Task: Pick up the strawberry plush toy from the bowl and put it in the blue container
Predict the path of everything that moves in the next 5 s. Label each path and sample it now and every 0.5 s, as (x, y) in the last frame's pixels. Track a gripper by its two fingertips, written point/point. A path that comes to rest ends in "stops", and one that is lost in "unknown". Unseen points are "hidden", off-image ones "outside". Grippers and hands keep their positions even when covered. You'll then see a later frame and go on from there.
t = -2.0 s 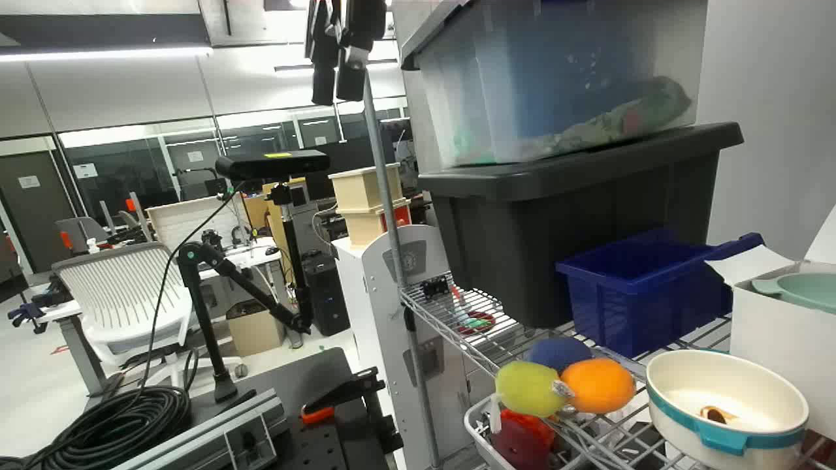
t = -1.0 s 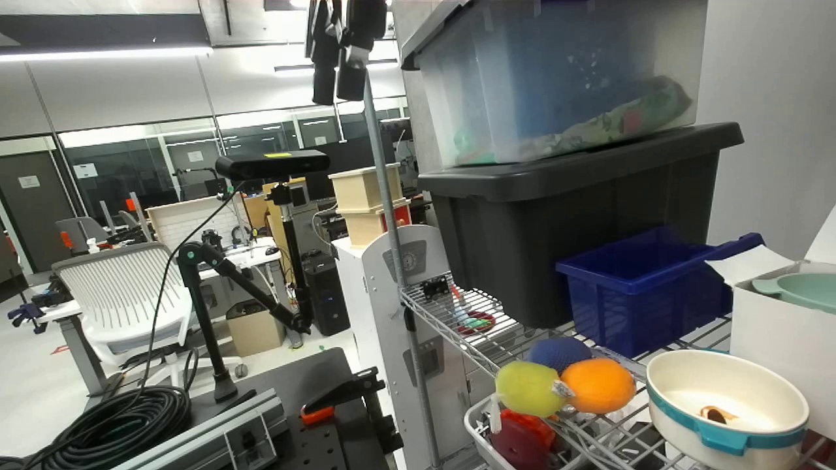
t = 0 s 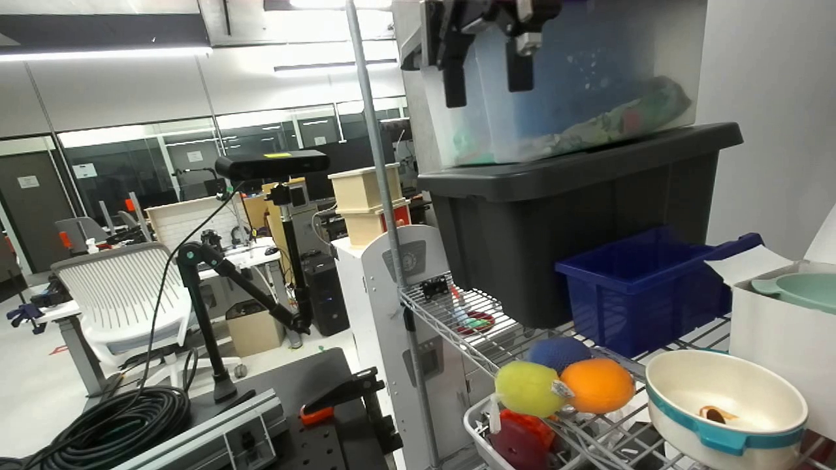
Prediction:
gripper: (521, 89)/(458, 108) (671, 83)/(572, 119) (767, 119)/(639, 151) outside/(731, 213) outside outside outside outside outside outside outside

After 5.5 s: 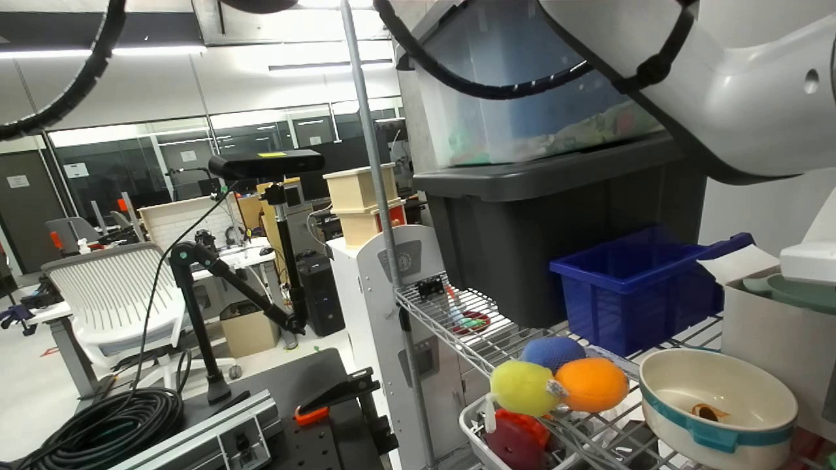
pink strawberry plush toy: hidden hidden hidden hidden hidden (813, 285) (737, 234) (638, 213) (613, 213) (616, 261) (623, 286)
gripper: outside outside outside outside outside outside (760, 229)/(745, 228) (646, 210)/(637, 209) (619, 209)/(611, 208) (643, 220)/(602, 212) (666, 215)/(600, 203)

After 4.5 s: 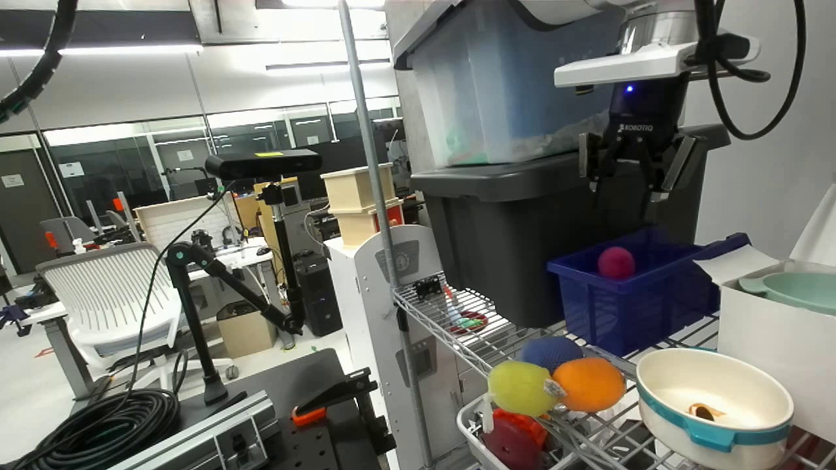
pink strawberry plush toy: (617, 265) (623, 286) stops
gripper: (645, 220)/(602, 211) (668, 215)/(601, 203) (762, 231)/(667, 214) outside/(761, 235) outside outside outside outside outside outside (824, 210)/(645, 194)

